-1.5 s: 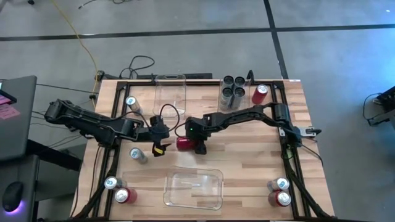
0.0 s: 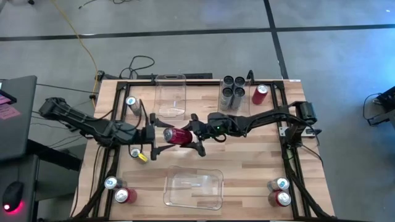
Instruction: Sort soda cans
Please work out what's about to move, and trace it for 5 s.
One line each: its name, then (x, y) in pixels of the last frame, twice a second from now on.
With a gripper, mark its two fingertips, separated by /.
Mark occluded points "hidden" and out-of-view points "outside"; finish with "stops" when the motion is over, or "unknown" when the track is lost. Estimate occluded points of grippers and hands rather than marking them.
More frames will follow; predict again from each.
red soda can: (178, 136) (176, 129) (175, 123) (173, 116) (165, 91) (161, 83) (167, 85) stops
robot's left gripper: (175, 127)/(176, 145) (174, 126)/(174, 144) (174, 128)/(174, 143) (168, 107)/(172, 122) (158, 82)/(167, 91) (155, 76)/(164, 81) (162, 78)/(171, 83) (162, 78)/(172, 85) (160, 74)/(172, 81) (158, 70)/(168, 82) (169, 90)/(174, 106)
robot's right gripper: (180, 146)/(178, 133) (179, 147)/(177, 134) (179, 149)/(177, 135) (183, 151)/(182, 137) (185, 151)/(184, 138) (185, 148)/(184, 135) (187, 148)/(187, 135) (188, 148)/(188, 135) (187, 148)/(187, 135) (200, 131)/(203, 117) (238, 103)/(248, 90)

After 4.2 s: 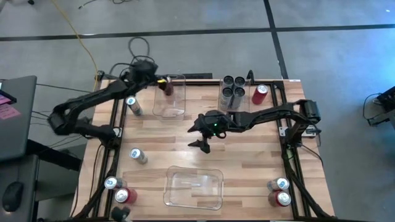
red soda can: (260, 94) (260, 94) (260, 94) (260, 94) (260, 94) (260, 94) (260, 94) (260, 94) (260, 94) (258, 108) (256, 121)
robot's left gripper: (155, 67)/(168, 75) (161, 78)/(170, 92) (170, 90)/(176, 106) (170, 90)/(176, 106) (169, 89)/(176, 105) (174, 89)/(182, 103) (175, 88)/(183, 102) (175, 89)/(183, 103) (175, 89)/(183, 103) (175, 89)/(183, 103) (176, 92)/(183, 106)
robot's right gripper: (188, 145)/(188, 132) (215, 120)/(220, 105) (250, 96)/(262, 86) (257, 90)/(270, 85) (260, 89)/(273, 84) (260, 93)/(272, 87) (255, 91)/(268, 85) (254, 95)/(267, 90) (254, 96)/(264, 92) (258, 102)/(268, 97) (262, 123)/(272, 117)

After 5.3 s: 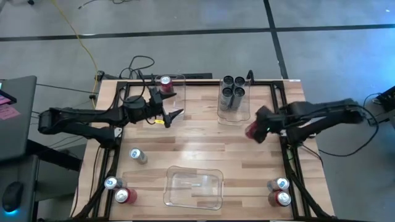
red soda can: (254, 129) (226, 135) (205, 132) (199, 137) (198, 138) (198, 138) (198, 138) (198, 138) (198, 138) (198, 138) (198, 132)
robot's left gripper: (177, 94)/(183, 109) (174, 101)/(179, 116) (174, 107)/(179, 123) (176, 110)/(181, 126) (178, 111)/(182, 126) (180, 114)/(184, 130) (188, 119)/(191, 135) (196, 120)/(198, 136) (202, 126)/(203, 142) (200, 127)/(201, 141) (199, 127)/(200, 138)
robot's right gripper: (253, 133)/(262, 125) (225, 137)/(231, 126) (206, 136)/(208, 124) (198, 141)/(199, 129) (197, 143)/(196, 128) (199, 143)/(199, 127) (216, 138)/(219, 122) (227, 137)/(230, 122) stops

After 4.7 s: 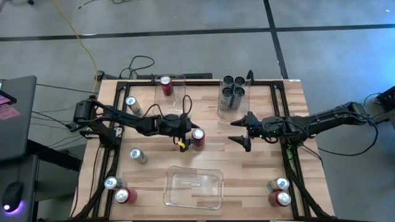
red soda can: (198, 138) (197, 128) (189, 99) (183, 90) (178, 84) (178, 85) stops
robot's left gripper: (199, 129)/(200, 140) (198, 119)/(201, 131) (188, 88)/(193, 100) (178, 74)/(185, 82) (175, 74)/(183, 81) (178, 78)/(185, 85) (177, 78)/(186, 86) (170, 71)/(180, 80) (164, 80)/(172, 91) (166, 98)/(174, 110) (162, 114)/(169, 125)
robot's right gripper: (228, 138)/(230, 124) (228, 138)/(230, 124) (228, 138)/(230, 125) (228, 138)/(231, 125) (228, 138)/(231, 125) (228, 138)/(231, 125) (228, 138)/(231, 125) (227, 136)/(231, 123) (225, 128)/(229, 114) (218, 132)/(221, 118) (218, 134)/(219, 119)

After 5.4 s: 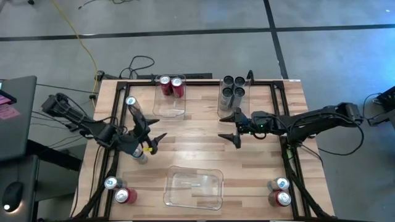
robot's left gripper: (160, 121)/(167, 133) (156, 123)/(163, 135) (155, 136)/(160, 148) (143, 169)/(143, 180) (140, 178)/(142, 189) (129, 181)/(134, 195) (121, 188)/(128, 202) (121, 189)/(126, 204) (120, 190)/(123, 205) (123, 188)/(128, 203) (124, 187)/(130, 202)
robot's right gripper: (218, 136)/(219, 121) (218, 139)/(219, 125) (218, 138)/(219, 124) (218, 138)/(219, 124) (218, 140)/(220, 125) (217, 141)/(219, 127) (210, 141)/(213, 128) stops

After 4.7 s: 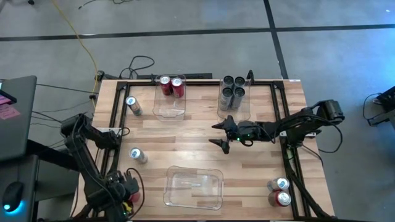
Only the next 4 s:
red soda can: (130, 196) (130, 196) (130, 196) hidden hidden hidden hidden hidden (164, 91)
robot's left gripper: (125, 187)/(129, 202) (124, 186)/(130, 203) (125, 185)/(130, 200) (130, 181)/(134, 194) (141, 167)/(146, 180) (156, 131)/(163, 142) (161, 100)/(168, 109) (157, 79)/(166, 85) (158, 83)/(167, 89)

